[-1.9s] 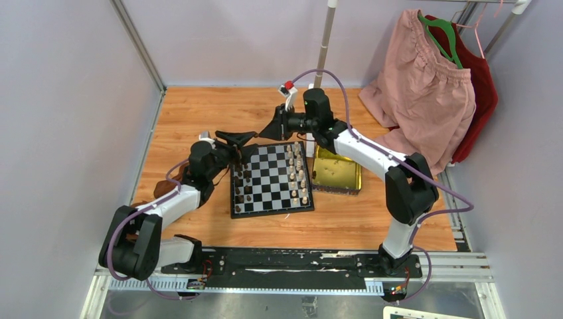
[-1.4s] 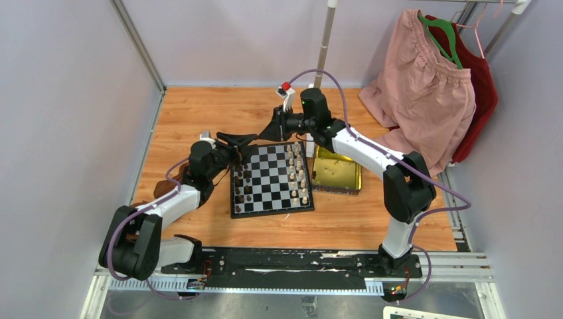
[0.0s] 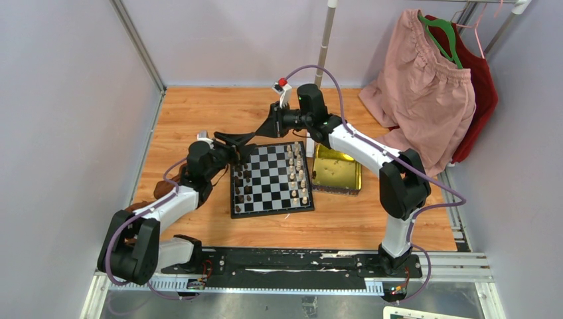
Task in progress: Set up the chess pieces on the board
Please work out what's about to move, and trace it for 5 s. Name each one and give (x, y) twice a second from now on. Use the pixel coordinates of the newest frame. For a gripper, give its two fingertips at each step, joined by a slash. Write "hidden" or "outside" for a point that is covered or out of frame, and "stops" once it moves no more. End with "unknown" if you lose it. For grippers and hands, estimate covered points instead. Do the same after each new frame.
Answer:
dark chess pawn: (253, 135) (251, 136) (249, 137) (239, 140) hidden hidden hidden hidden hidden hidden (245, 152)
left gripper: (255, 134)/(256, 146) (248, 133)/(249, 145) (241, 131)/(243, 145) (233, 139)/(230, 152) (230, 150)/(224, 161) (229, 154)/(222, 165) (228, 154)/(221, 165) (228, 154)/(221, 165) (228, 155)/(220, 165) (228, 155)/(220, 166) (224, 141)/(217, 153)
right gripper: (255, 133)/(256, 136) (253, 134)/(254, 137) (251, 136)/(252, 138) (239, 138)/(241, 140) (234, 147)/(238, 148) (235, 149)/(239, 149) (238, 148)/(241, 149) (239, 151)/(242, 151) (239, 154)/(243, 153) (239, 154)/(244, 153) (266, 129)/(273, 128)

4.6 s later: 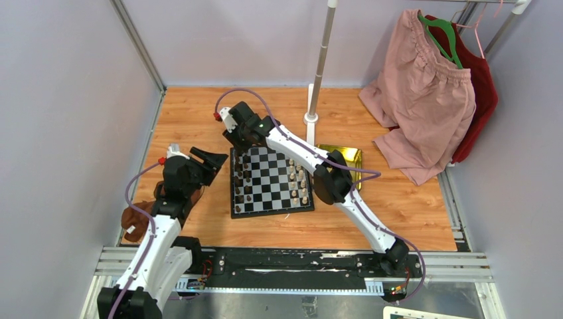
left gripper: (228, 155)/(220, 166) (223, 137)/(216, 148) (229, 142)/(221, 152) (231, 144)/(222, 152) (231, 144)/(222, 152) (231, 146)/(222, 155) (231, 150)/(222, 158) (231, 155)/(223, 162) (233, 159)/(225, 165) (233, 158)/(226, 164) (232, 150)/(225, 158)
right gripper: (238, 154)/(245, 153) (276, 120)/(283, 119) (315, 157)/(322, 157) (318, 170)/(325, 170) (315, 173)/(322, 174) (314, 175)/(320, 177) (313, 177)/(319, 178) (311, 177)/(316, 179) (311, 176)/(314, 178) (315, 171)/(318, 174) (299, 169)/(302, 172)

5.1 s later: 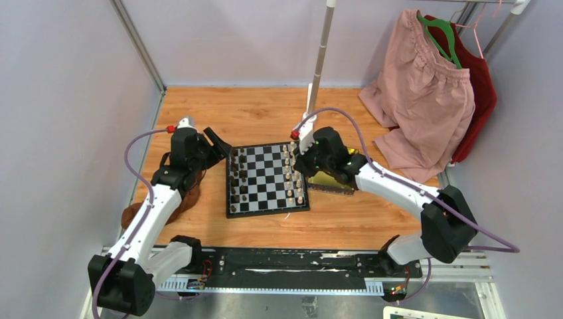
left gripper: (232, 148)/(224, 157) (232, 153)/(224, 162) (232, 158)/(224, 166) (231, 163)/(224, 170) (233, 160)/(225, 168) (242, 162)/(234, 169) (255, 179)/(245, 181) (257, 183)/(247, 184) stops
right gripper: (296, 169)/(299, 172) (272, 178)/(276, 180) (255, 183)/(260, 185) (253, 184)/(257, 187) (257, 180)/(264, 184) (275, 163)/(281, 169) (295, 160)/(302, 165) stops

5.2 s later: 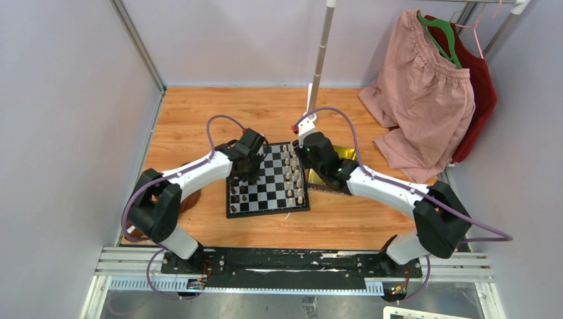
left gripper: (255, 183)/(250, 183) (250, 178)/(245, 178) (248, 188)/(244, 188) (247, 197)/(242, 197) (245, 207)/(240, 207) (247, 210)/(242, 210) (248, 210)/(243, 210) (248, 209)/(243, 209) (247, 207)/(242, 207) stops

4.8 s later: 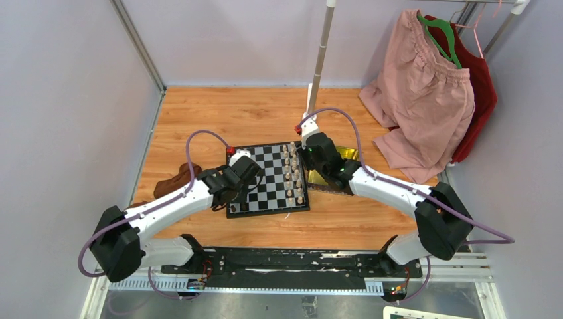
left gripper: (245, 204)/(240, 204) (245, 203)/(240, 203) (244, 202)/(239, 202) (244, 201)/(238, 201) (243, 201)/(238, 201) (242, 201)/(237, 201) (242, 201)/(237, 201) (242, 200)/(236, 200) (236, 179)/(219, 180) (215, 119)/(173, 127) (208, 115)/(166, 126)
right gripper: (303, 159)/(310, 164) (302, 160)/(309, 164) (302, 160)/(309, 164) (302, 160)/(309, 165) (302, 160)/(309, 165) (301, 161)/(308, 166) (300, 159)/(307, 164) (299, 159)/(306, 163) (299, 153)/(306, 157) (333, 132)/(341, 135) (358, 130)/(366, 132)

